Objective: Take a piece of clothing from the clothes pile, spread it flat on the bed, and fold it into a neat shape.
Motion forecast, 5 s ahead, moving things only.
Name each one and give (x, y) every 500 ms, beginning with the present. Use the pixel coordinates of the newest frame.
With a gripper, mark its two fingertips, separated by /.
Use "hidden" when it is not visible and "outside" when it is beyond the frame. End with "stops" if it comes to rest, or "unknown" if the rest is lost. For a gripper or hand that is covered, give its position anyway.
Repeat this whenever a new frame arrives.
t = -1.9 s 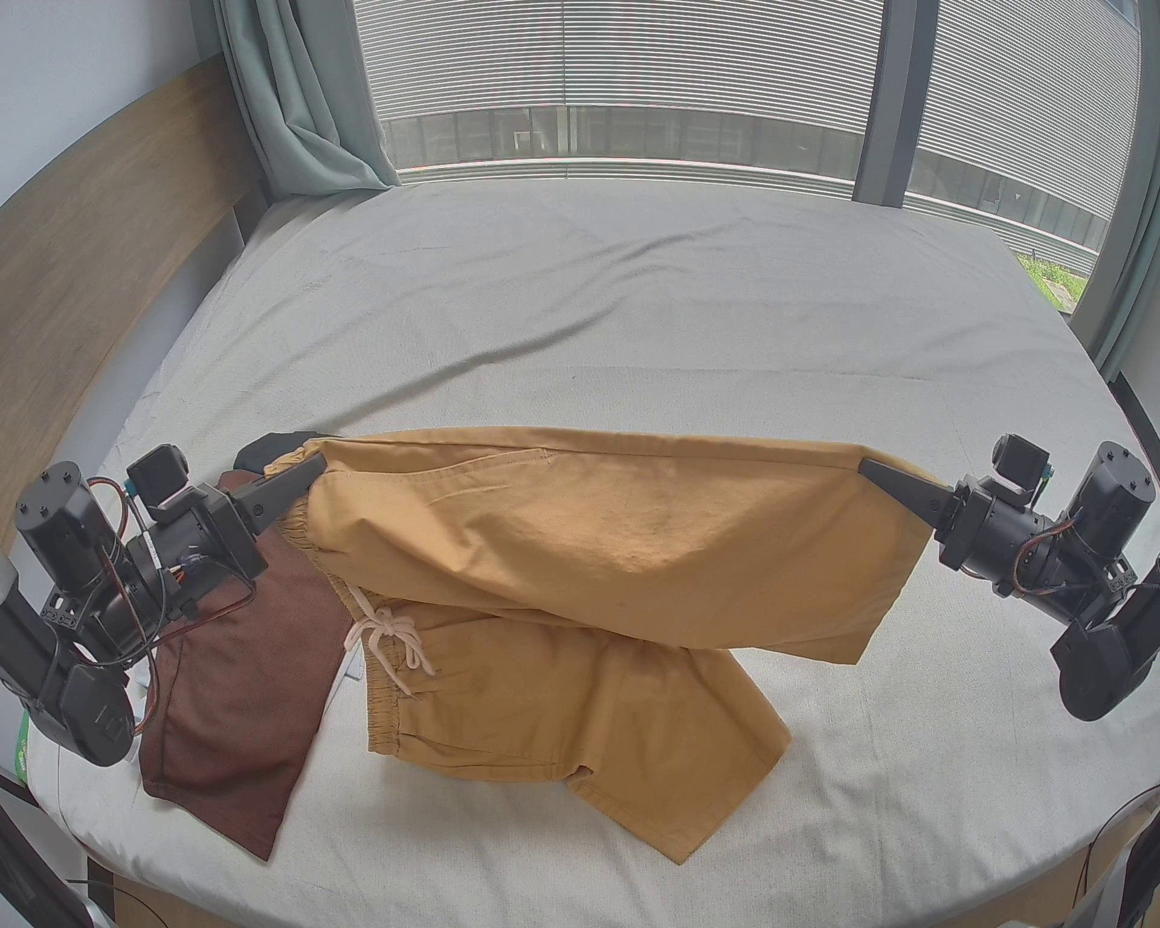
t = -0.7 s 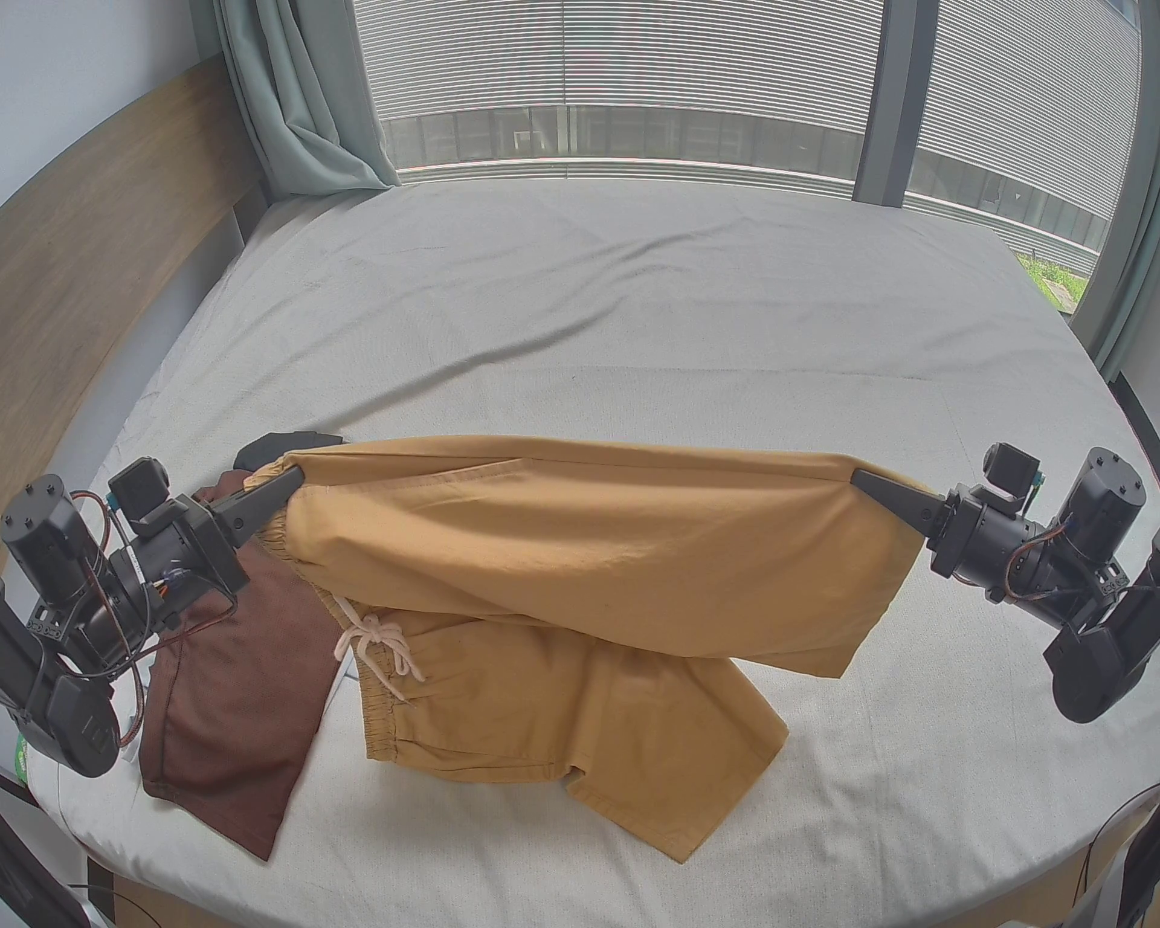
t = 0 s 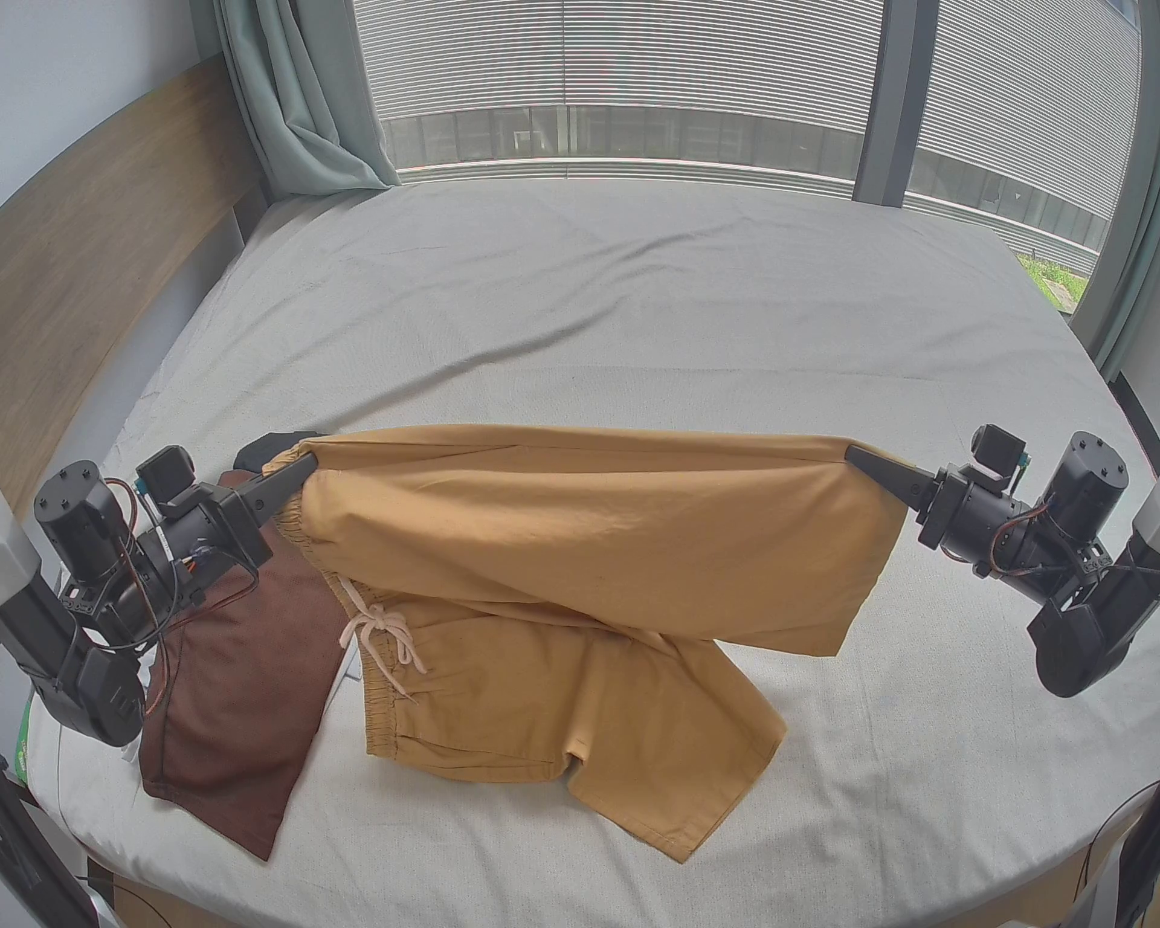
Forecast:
robot's left gripper: (307, 461)/(309, 461) (316, 433)/(319, 432) (343, 429)/(346, 428) (361, 420)/(363, 419) (367, 409)/(370, 408) (371, 413)/(374, 411) (374, 451)/(413, 423) (360, 496)/(402, 464) (327, 537)/(375, 513) (326, 574)/(381, 581) (330, 586)/(387, 598)
robot's right gripper: (854, 448)/(855, 448) (836, 420)/(837, 420) (818, 396)/(820, 397) (799, 389)/(800, 390) (786, 398)/(787, 399) (777, 400)/(779, 400) (773, 400)/(800, 408) (777, 471)/(807, 479) (812, 544)/(841, 547) (810, 604)/(840, 600) (781, 683)/(816, 683)

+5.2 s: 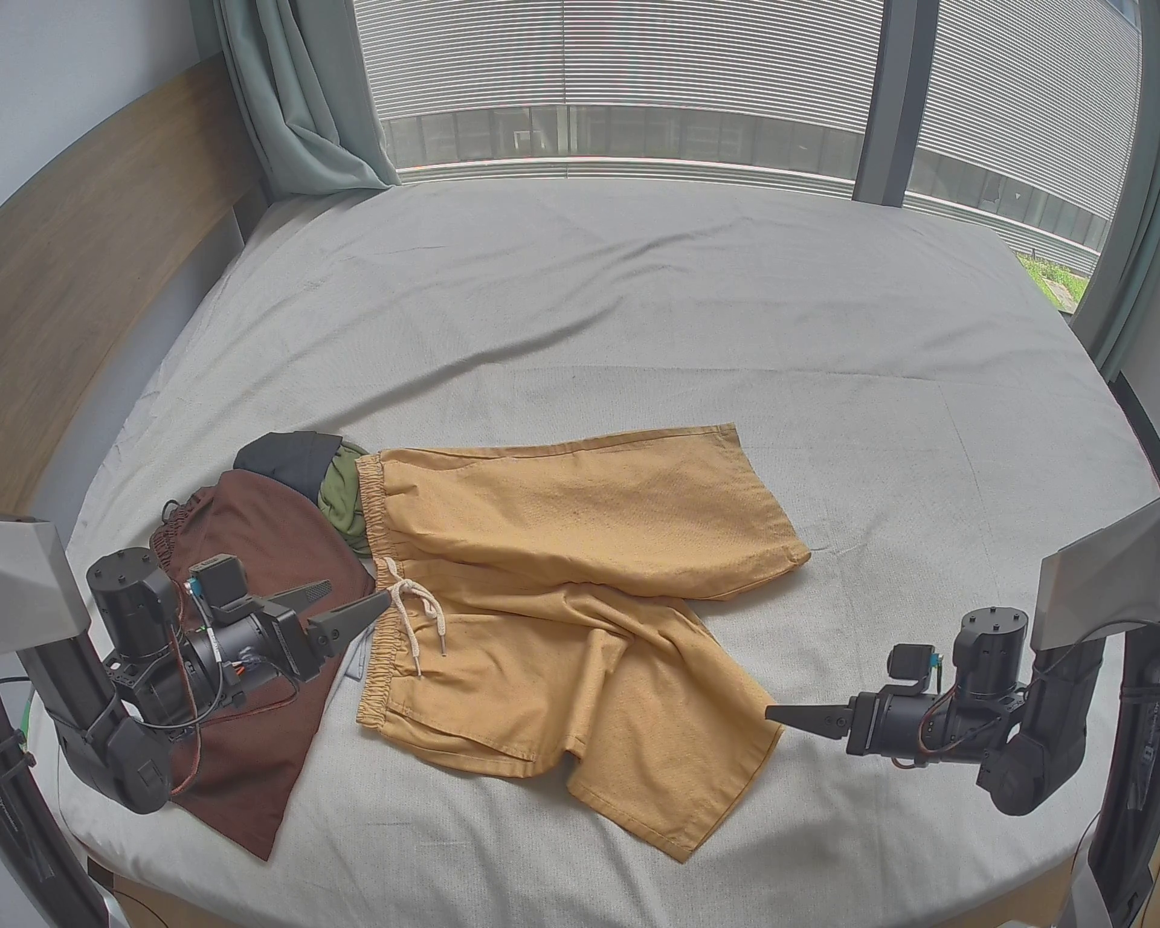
robot's right gripper: (769, 709)/(805, 708) (741, 740)/(779, 737) (717, 729)/(756, 724) (735, 679)/(776, 681) (738, 691)/(782, 694) (726, 695)/(768, 704) (732, 676)/(773, 686) (767, 656)/(769, 656) (794, 599)/(796, 600) (788, 584)/(790, 584) (773, 569)/(814, 577)

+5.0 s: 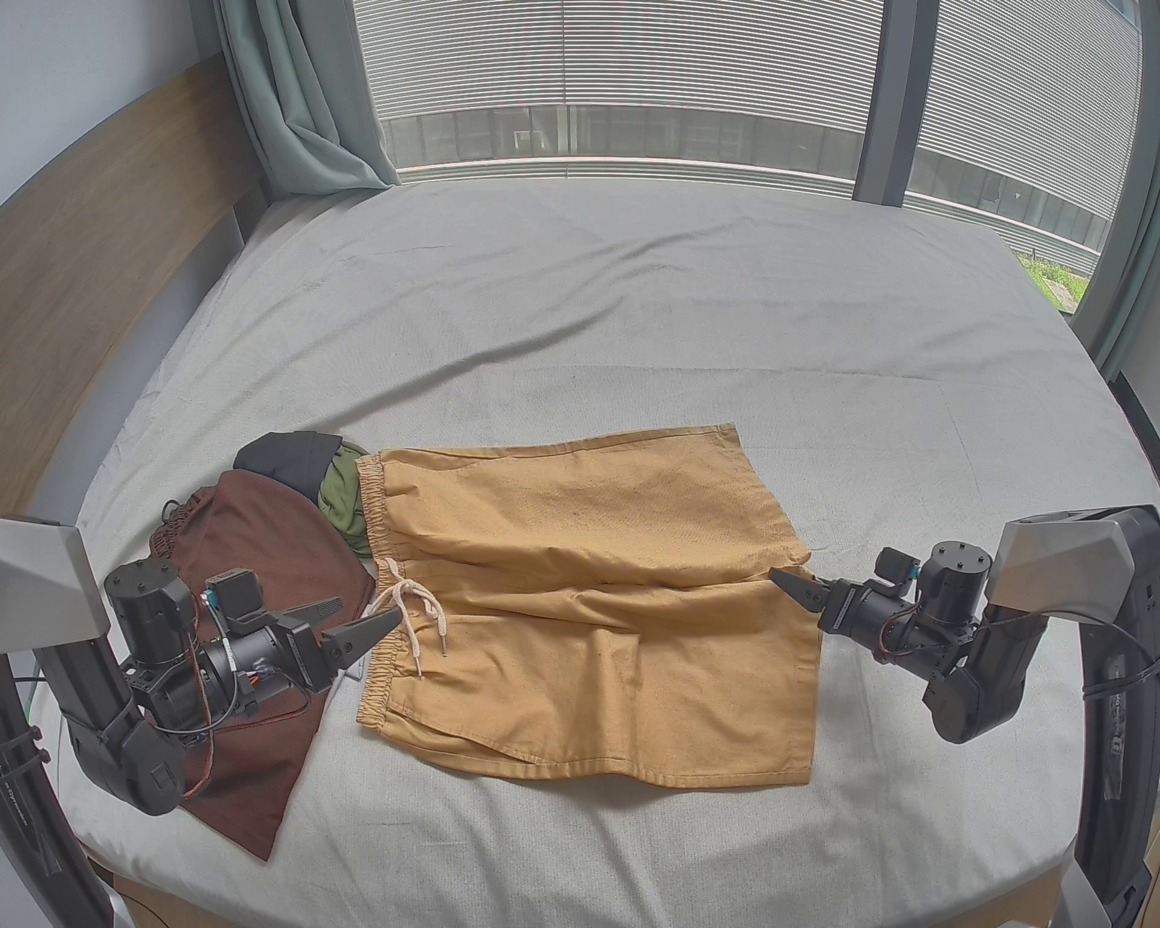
robot's left gripper: (342, 604)/(399, 615) (341, 605)/(396, 617) (334, 612)/(388, 626) (336, 647)/(389, 657) (348, 687)/(400, 694) (360, 709)/(412, 716) (374, 716)/(403, 719) (385, 716)/(390, 717) stops
robot's right gripper: (773, 569)/(814, 577) (771, 558)/(816, 564) (741, 615)/(788, 608) (738, 622)/(785, 614) (738, 623)/(785, 615) (738, 624)/(785, 616) (739, 625)/(786, 617) (760, 699)/(808, 673) (775, 771)/(824, 741) (774, 782)/(822, 756) (762, 784)/(808, 761)

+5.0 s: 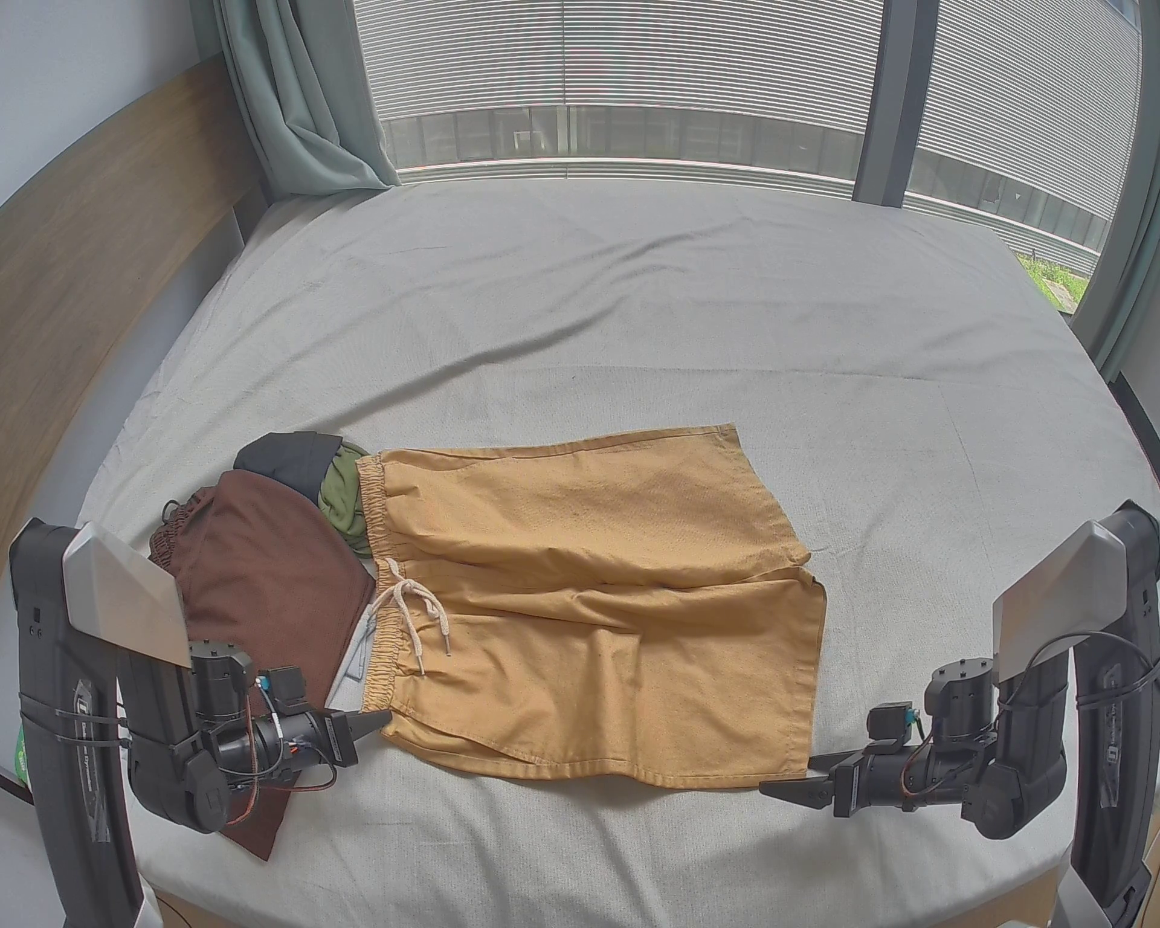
mustard yellow drawstring shorts: (591, 605) (591, 606) (591, 609) (592, 622) (593, 637) (591, 647) (589, 649) (587, 639) (582, 622) (579, 602) (575, 582)
robot's left gripper: (386, 716)/(390, 717) (386, 716)/(390, 717) (383, 724)/(387, 725) (364, 741)/(368, 742) (359, 761)/(362, 762) (354, 784)/(357, 786) (352, 778)/(355, 780) (350, 737)/(353, 739) (350, 692)/(353, 694) (345, 663)/(348, 664) (340, 639)/(343, 640)
robot's right gripper: (762, 784)/(808, 761) (777, 770)/(787, 765) (791, 768)/(794, 767) (811, 771)/(813, 770) (813, 792)/(816, 791) (816, 806)/(818, 803) (816, 794)/(819, 792) (824, 751)/(826, 748) (834, 694)/(836, 692) (853, 661)/(854, 659) (862, 617)/(863, 614)

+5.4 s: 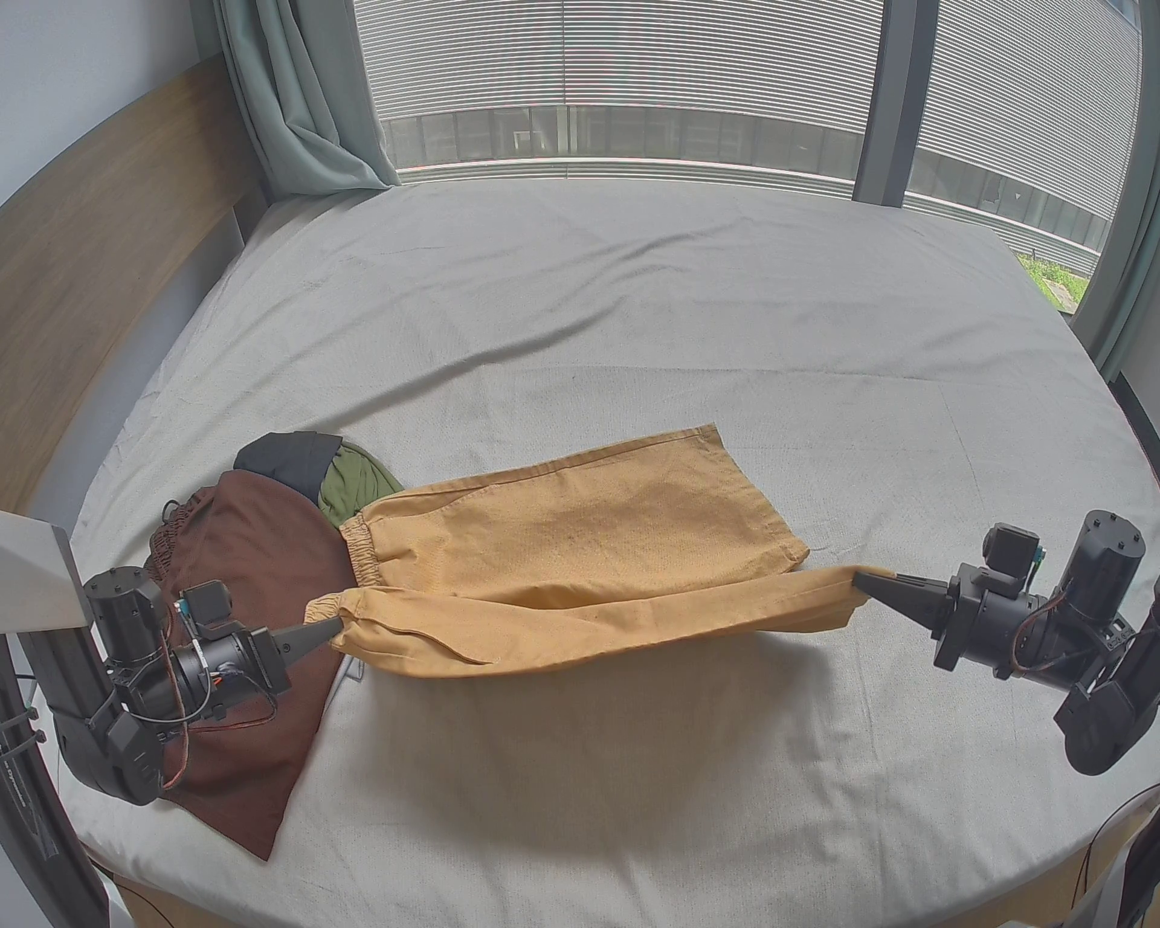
mustard yellow drawstring shorts: (573, 566) (580, 558) (587, 550) (594, 542) (587, 540) (585, 538) (579, 539) stops
robot's left gripper: (336, 625)/(339, 625) (329, 603)/(332, 602) (328, 584)/(331, 583) (337, 558)/(341, 556) (350, 539)/(353, 537) (350, 535)/(353, 533) (348, 529)/(353, 526) (315, 527)/(357, 495) (315, 518)/(358, 485) (336, 526)/(383, 497) (341, 531)/(395, 513)
robot's right gripper: (857, 575)/(859, 573) (840, 516)/(841, 515) (822, 454)/(823, 454) (802, 418)/(803, 418) (783, 414)/(784, 414) (768, 415)/(769, 415) (758, 419)/(759, 419) (747, 420)/(772, 426) (745, 461)/(773, 463) (731, 517)/(767, 518) (720, 552)/(762, 554)

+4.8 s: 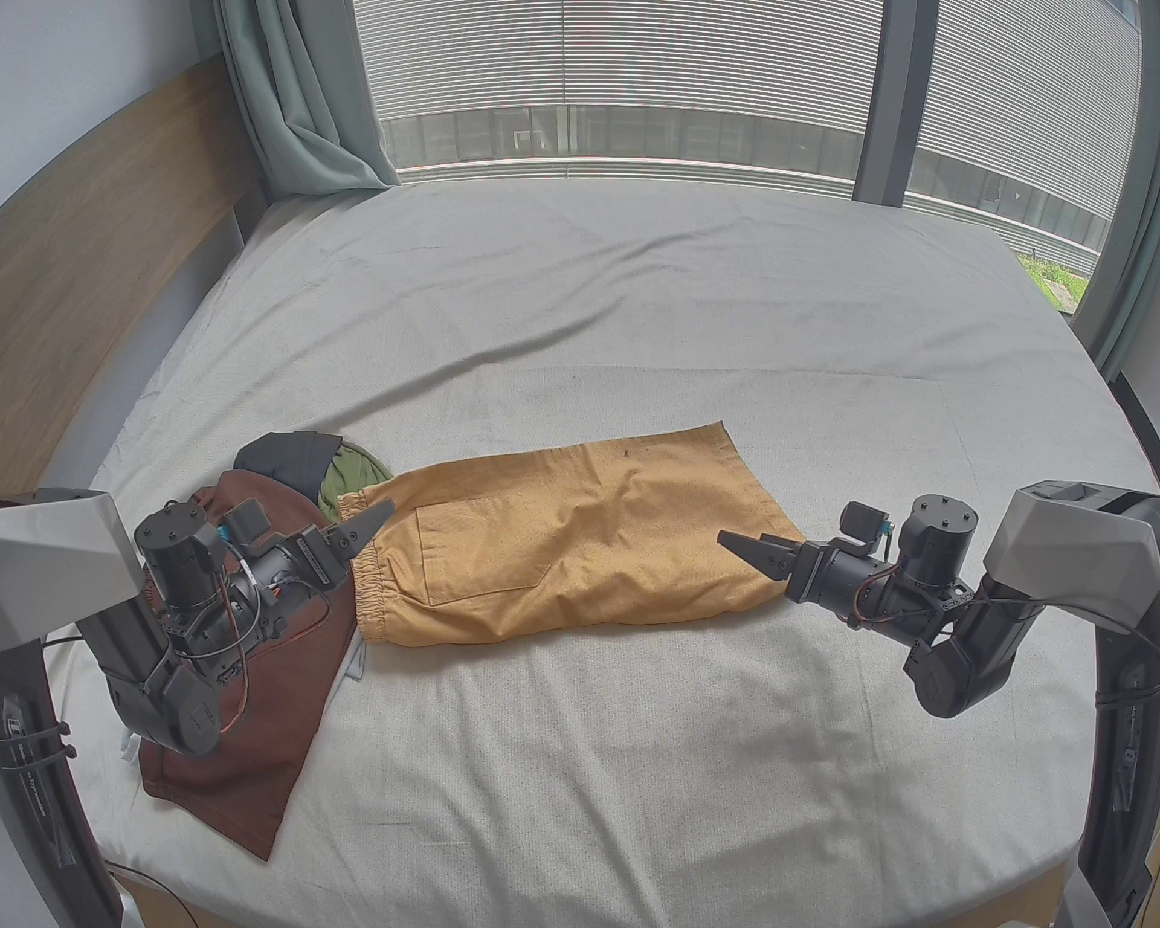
mustard yellow drawstring shorts: (571, 540) (571, 540) (571, 540) (571, 540) (571, 541) (574, 544) (577, 547) (591, 562) (617, 592) (632, 616) (647, 640)
robot's left gripper: (339, 530)/(391, 508) (339, 529)/(397, 518) (338, 529)/(396, 520) (336, 529)/(395, 519) (335, 527)/(393, 518) (333, 526)/(392, 516) (334, 528)/(393, 518) (338, 531)/(396, 522) (339, 535)/(398, 526) (342, 533)/(400, 524) (354, 533)/(409, 530)
robot's right gripper: (723, 533)/(763, 535) (723, 572)/(767, 576) (724, 599)/(768, 603) (718, 606)/(762, 611) (689, 586)/(736, 594) (667, 567)/(713, 581) (691, 585)/(694, 586) (711, 610)/(714, 611) (742, 661)/(745, 662) (772, 715)/(776, 715) (768, 729)/(789, 731)

